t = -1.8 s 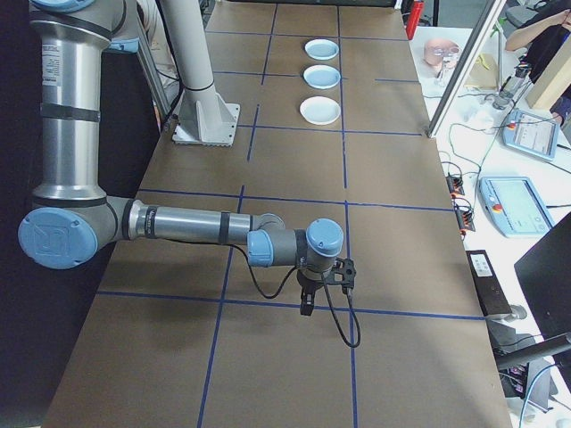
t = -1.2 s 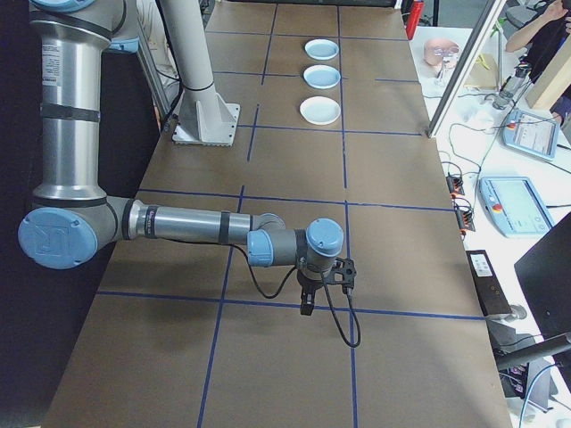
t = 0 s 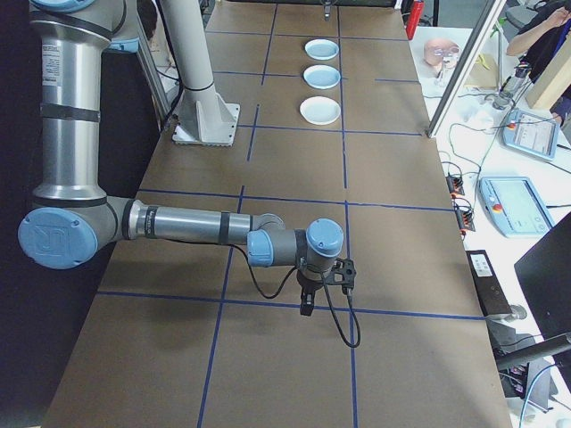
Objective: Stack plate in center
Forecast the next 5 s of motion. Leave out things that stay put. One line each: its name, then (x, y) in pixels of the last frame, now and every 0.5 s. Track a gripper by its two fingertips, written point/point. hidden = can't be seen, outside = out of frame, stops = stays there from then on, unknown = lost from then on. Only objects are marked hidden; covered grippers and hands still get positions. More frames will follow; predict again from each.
light blue plate: (321, 49) (321, 49) (321, 49) (321, 49) (321, 49) (322, 47) (323, 43) (323, 47) (321, 62) (323, 66) (325, 68)
right gripper: (327, 20)/(327, 15) (327, 27)/(327, 23) (327, 35)/(327, 31) (326, 41)/(326, 37) (324, 43)/(324, 40) (323, 42)/(323, 39) (324, 37)/(324, 34) (324, 41)/(324, 38) (324, 55)/(324, 53) (325, 59)/(325, 56) (327, 61)/(327, 58)

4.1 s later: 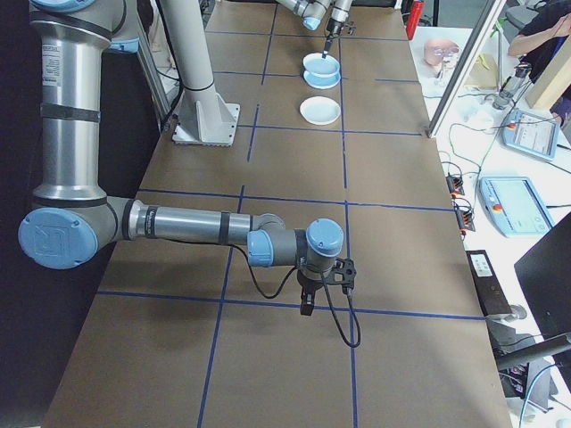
right gripper: (324, 58)/(324, 55) (326, 59)/(326, 57) (327, 61)/(327, 58) (327, 62)/(327, 59) (332, 61)/(332, 58) (337, 61)/(337, 56) (338, 64)/(338, 59) (333, 77)/(333, 71) (327, 89)/(327, 84) (324, 96)/(324, 92) (323, 100)/(323, 96)

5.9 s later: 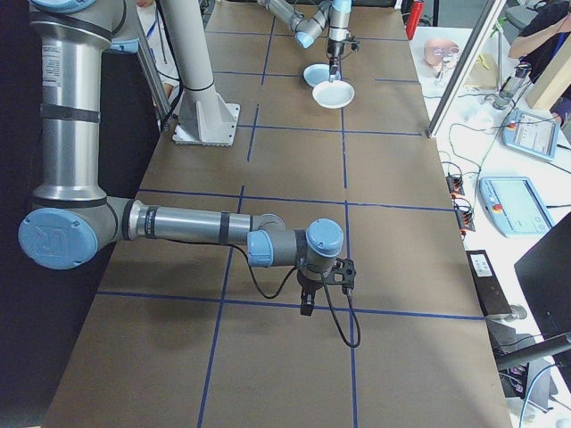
white plate: (333, 94) (329, 83) (326, 73) (325, 68) (324, 70) (323, 72) stops
right gripper: (331, 83)/(331, 80) (328, 73)/(328, 70) (325, 63)/(325, 60) (324, 58)/(324, 56) (327, 54)/(327, 51) (331, 42)/(331, 39) (335, 31)/(335, 26) outside outside outside outside

